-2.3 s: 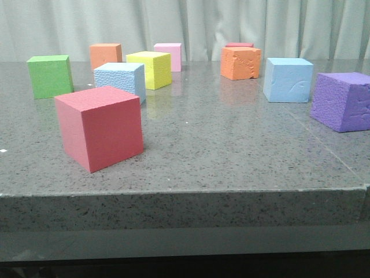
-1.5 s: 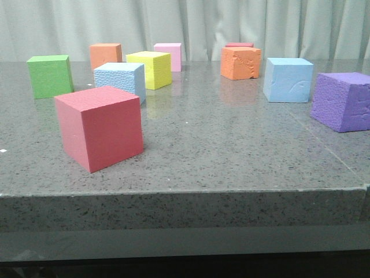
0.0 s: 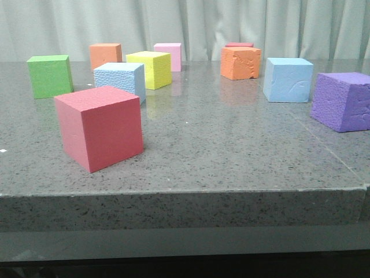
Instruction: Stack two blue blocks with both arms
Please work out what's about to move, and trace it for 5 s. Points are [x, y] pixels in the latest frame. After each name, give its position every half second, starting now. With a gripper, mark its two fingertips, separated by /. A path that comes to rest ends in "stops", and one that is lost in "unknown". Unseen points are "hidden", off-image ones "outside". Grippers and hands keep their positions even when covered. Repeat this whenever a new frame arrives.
smooth blue foam block: [289, 80] [289, 80] [289, 80] [289, 80] [289, 80] [289, 80] [289, 80] [289, 80] [289, 80] [289, 80] [290, 72]
robot's right gripper: outside outside outside outside outside outside outside outside [269, 6]/[310, 12] [256, 52]/[295, 59] [260, 66]/[289, 70]

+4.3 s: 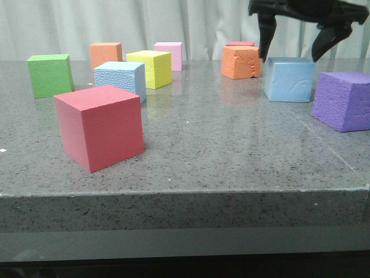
smooth blue foam block: [289, 80] [289, 80] [291, 61] [232, 60] [190, 85] [191, 92] stops
robot's right gripper: [260, 42]/[299, 48] [256, 64]/[294, 71] [262, 46]/[292, 51] [189, 39]/[221, 44] [159, 62]/[192, 67] [156, 73]/[197, 78] [147, 21]/[192, 31] [153, 23]/[192, 31] outside outside outside

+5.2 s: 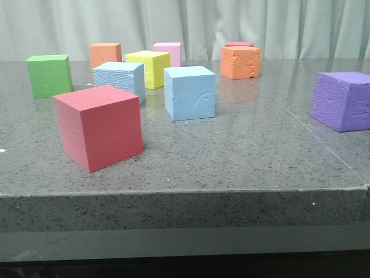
textured blue foam block: [120, 85] [120, 85] [120, 85] [120, 85] [120, 85] [120, 85] [120, 85] [122, 76] [131, 31] [184, 20] [193, 34]
robot's left gripper: outside outside outside outside outside [105, 30]/[139, 29] [114, 45]/[148, 42] [119, 50]/[145, 48] outside outside outside

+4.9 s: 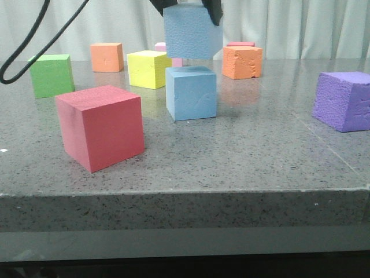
textured blue foam block: [193, 31] [195, 48] stops
robot's left gripper: outside [189, 1]/outside [184, 8]/[214, 4] [175, 2]/outside outside outside outside outside outside outside outside

